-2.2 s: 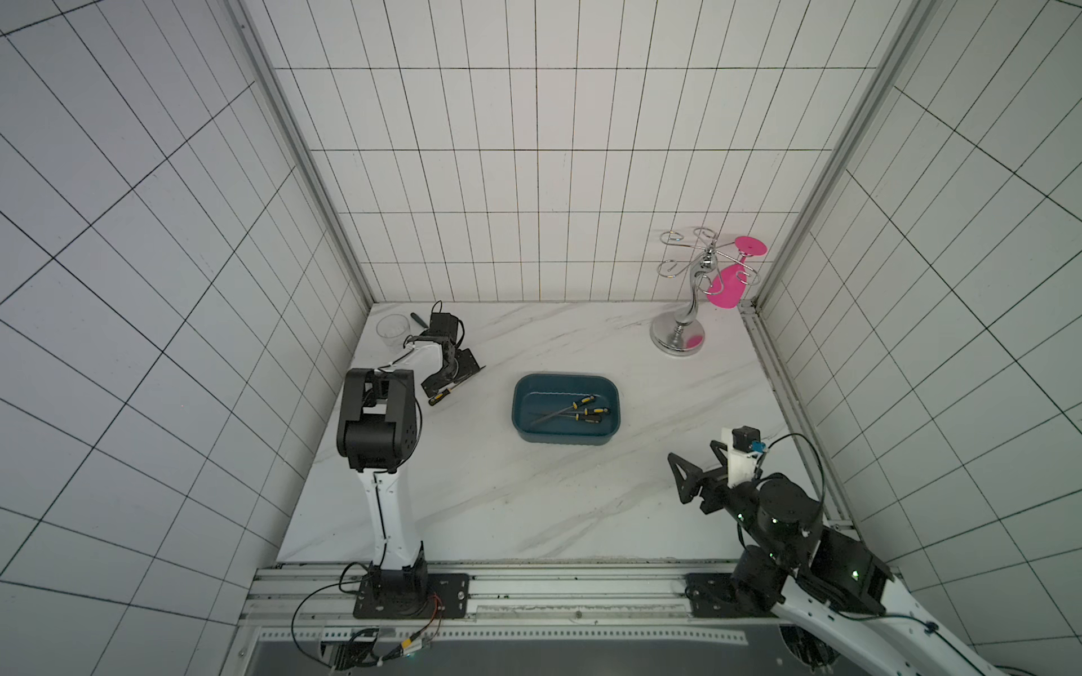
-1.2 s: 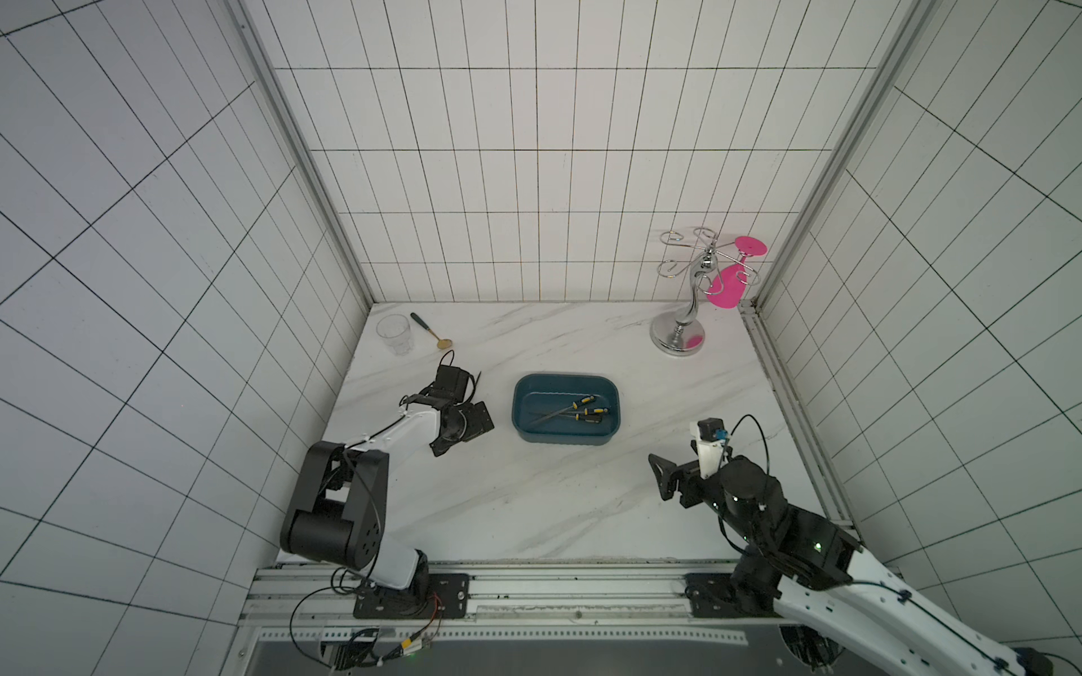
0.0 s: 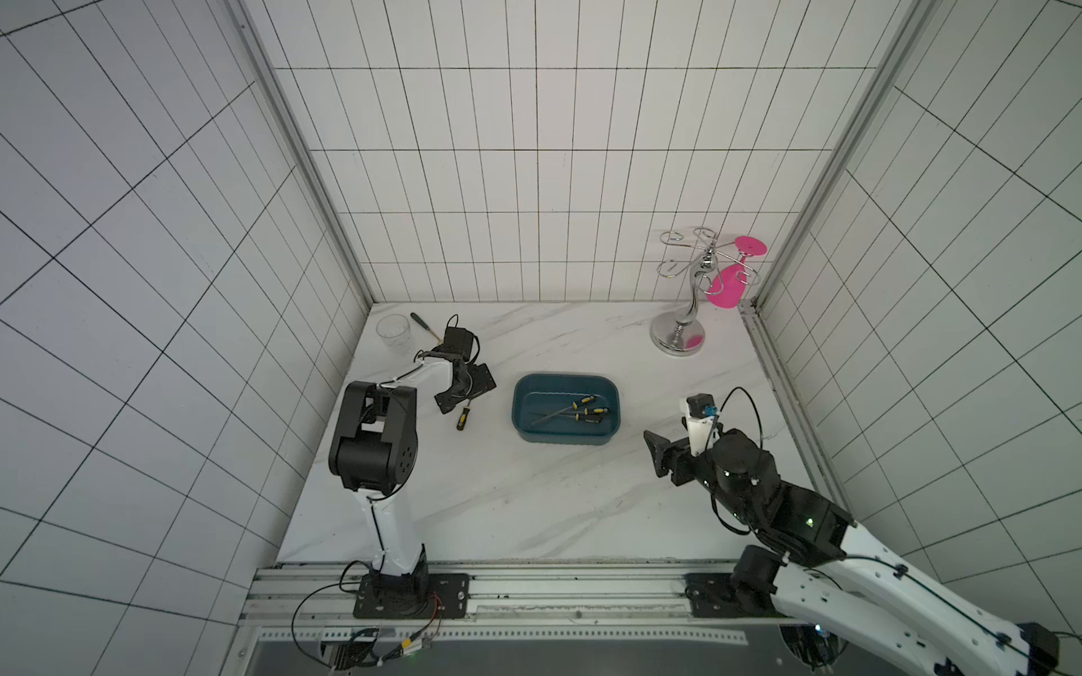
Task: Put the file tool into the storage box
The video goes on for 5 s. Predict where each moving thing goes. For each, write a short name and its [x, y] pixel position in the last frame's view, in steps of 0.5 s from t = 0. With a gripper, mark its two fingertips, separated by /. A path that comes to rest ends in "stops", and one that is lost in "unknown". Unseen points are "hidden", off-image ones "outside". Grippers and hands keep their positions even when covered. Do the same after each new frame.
file with black and yellow handle: [468, 404] [468, 404] hidden [470, 406] [473, 406] hidden [476, 407] [478, 407] [475, 407] hidden [544, 363]
robot's left gripper: [455, 403]/[488, 386] [461, 429]/[497, 414] [456, 433]/[492, 415] [461, 411]/[493, 393] [475, 423]/[506, 407] [466, 429]/[491, 419] [469, 421]/[483, 417] [476, 420]/[480, 419] [472, 407]/[476, 405] [509, 386]/[513, 383] [562, 385]/[565, 382]
robot's right gripper: [645, 433]/[682, 421] [654, 441]/[690, 427] [639, 449]/[673, 433] [619, 453]/[646, 438] [621, 450]/[647, 435] [604, 443]/[628, 428] [624, 440]/[647, 426] [640, 443]/[664, 429] [645, 447]/[668, 433] [659, 445]/[683, 432] [685, 443]/[708, 432]

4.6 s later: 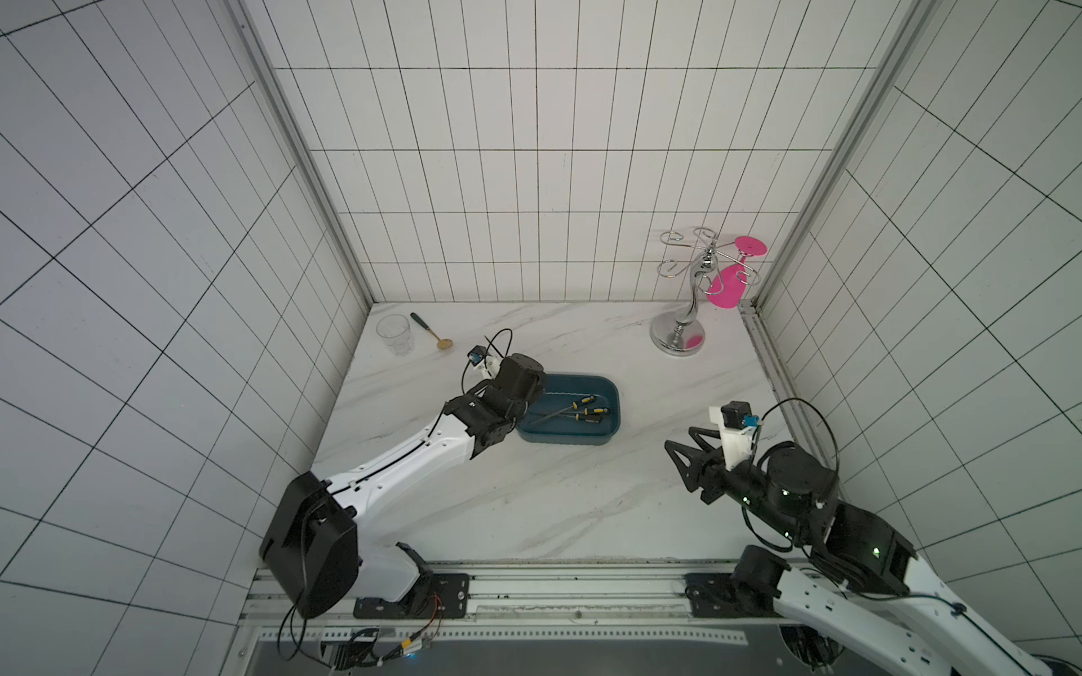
file with black and yellow handle: hidden [544, 363] [553, 375] [564, 393] hidden hidden hidden [560, 426] stops
robot's left gripper: [523, 383]/[527, 380] [565, 381]/[567, 378] [580, 389]/[582, 385] [577, 401]/[579, 397] [581, 411]/[585, 399] [581, 410]/[599, 376] [573, 354]/[616, 337] [470, 353]/[521, 349] [406, 378]/[451, 364] [387, 396]/[429, 378] [392, 395]/[433, 380]
robot's right gripper: [665, 443]/[688, 431] [690, 443]/[714, 433] [700, 450]/[724, 440] [705, 449]/[729, 440] [708, 450]/[733, 440] [706, 451]/[736, 440] [706, 449]/[748, 435] [690, 412]/[743, 410] [723, 387]/[778, 399] [757, 388]/[805, 410] [752, 393]/[794, 416]

